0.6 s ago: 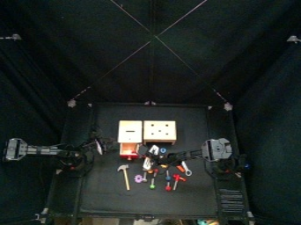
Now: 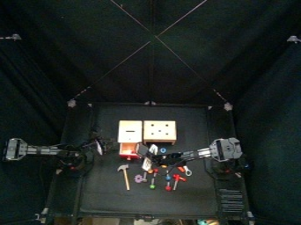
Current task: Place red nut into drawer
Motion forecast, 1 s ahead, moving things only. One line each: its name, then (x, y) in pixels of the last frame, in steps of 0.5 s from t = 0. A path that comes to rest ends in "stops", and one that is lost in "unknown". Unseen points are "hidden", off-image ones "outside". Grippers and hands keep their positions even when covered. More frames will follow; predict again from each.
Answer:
robot's right gripper: (140, 158) (129, 153) (126, 148)

